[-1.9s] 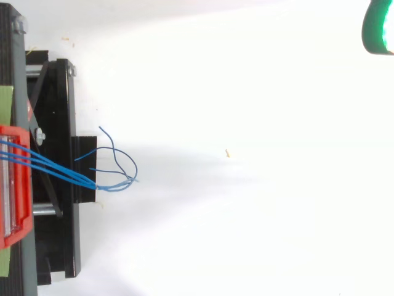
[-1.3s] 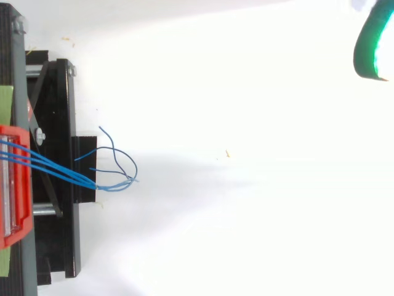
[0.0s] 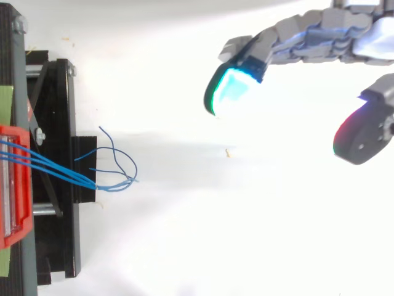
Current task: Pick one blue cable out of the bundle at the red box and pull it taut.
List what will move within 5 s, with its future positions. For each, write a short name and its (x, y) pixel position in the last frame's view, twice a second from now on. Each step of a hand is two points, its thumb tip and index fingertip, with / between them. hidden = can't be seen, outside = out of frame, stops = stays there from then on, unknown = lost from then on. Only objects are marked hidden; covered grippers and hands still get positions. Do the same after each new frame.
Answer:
five-fingered robot hand: (329, 145)/(220, 118) (257, 122)/(169, 92) (217, 134)/(145, 106) (180, 147)/(121, 122) (151, 160)/(100, 138) (127, 192)/(95, 178) (111, 214)/(89, 202) (104, 222)/(83, 215) (103, 222)/(81, 217) (103, 214)/(80, 208) (101, 203)/(80, 201)

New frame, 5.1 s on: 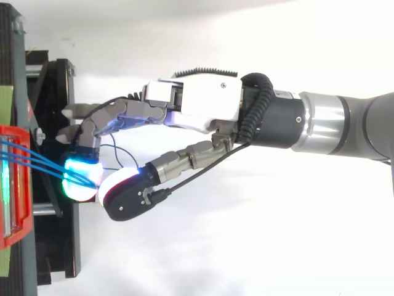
blue cable: (81, 175) (80, 175) (81, 176) (79, 178) (78, 180) (84, 175) (92, 168) (96, 163) (98, 161) (101, 164) (104, 166)
blue cable: (76, 175) (75, 175) (76, 176) (75, 178) (73, 179) (80, 174) (87, 167) (92, 163) (94, 161) (96, 163) (99, 165)
blue cable: (75, 181) (74, 181) (75, 182) (73, 184) (72, 186) (78, 182) (86, 176) (90, 171) (92, 170) (95, 173) (97, 176)
five-fingered robot hand: (100, 202)/(81, 200) (97, 199)/(86, 203) (100, 204)/(84, 203) (96, 210)/(81, 209) (92, 216)/(78, 214) (101, 210)/(90, 207) (114, 200)/(106, 197) (120, 195)/(114, 192) (123, 196)/(116, 191) (128, 204)/(120, 195) (134, 213)/(123, 199)

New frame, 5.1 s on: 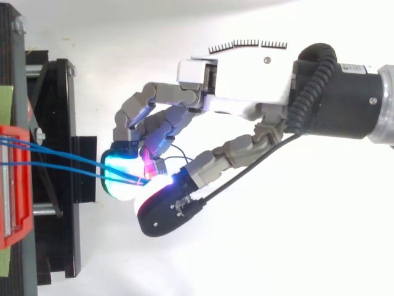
blue cable: (98, 176) (98, 180) (97, 183) (97, 185) (96, 186) (98, 188) (97, 188) (97, 188) (98, 189) (96, 195) (93, 198)
five-fingered robot hand: (135, 215)/(124, 200) (137, 217)/(125, 200) (140, 219)/(126, 201) (139, 217)/(127, 201) (133, 210)/(126, 200) (143, 224)/(126, 200) (117, 193)/(125, 200) (123, 201)/(126, 200) (140, 218)/(126, 200) (145, 218)/(128, 201) (145, 214)/(128, 201)

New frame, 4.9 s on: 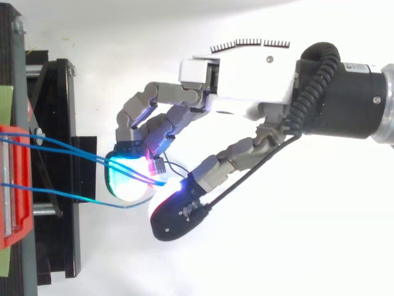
blue cable: (106, 160) (106, 159) (105, 155) (106, 150) (106, 144) (108, 137) (112, 133) (113, 138) (114, 149) (114, 160) (114, 163)
blue cable: (102, 162) (101, 159) (101, 155) (101, 150) (101, 145) (104, 138) (107, 133) (106, 140) (90, 160) (80, 173) (81, 167)
blue cable: (95, 200) (82, 188) (76, 183) (74, 182) (72, 182) (71, 179) (71, 177) stops
five-fingered robot hand: (149, 218)/(129, 201) (127, 199)/(128, 200) (119, 186)/(127, 194) (120, 177)/(127, 184) (121, 169)/(127, 175) (127, 163)/(129, 164) (134, 163)/(134, 158) (138, 170)/(141, 165) (150, 190)/(148, 177) (156, 203)/(153, 187) (153, 204)/(153, 191)

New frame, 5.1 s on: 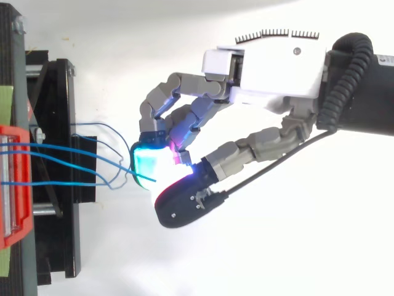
blue cable: (114, 163) (116, 176) (118, 176) (120, 176) (118, 174) (119, 175) (120, 174) (122, 171) (123, 169) (121, 166) (121, 166)
blue cable: (80, 166) (79, 166) (80, 166) (80, 166) (80, 166) (80, 166) (79, 172) (77, 180) (75, 186) stops
blue cable: (70, 175) (70, 175) (70, 175) (70, 175) (70, 175) (70, 175) (70, 176) (69, 179) (68, 186) stops
five-fingered robot hand: (153, 205)/(153, 191) (154, 226)/(146, 208) (149, 217)/(149, 211) (146, 211)/(151, 213) (145, 210)/(148, 211) (145, 212)/(147, 212) (154, 210)/(157, 211) (168, 204)/(172, 205) (173, 199)/(176, 200) (169, 199)/(172, 199) (169, 198)/(172, 199)

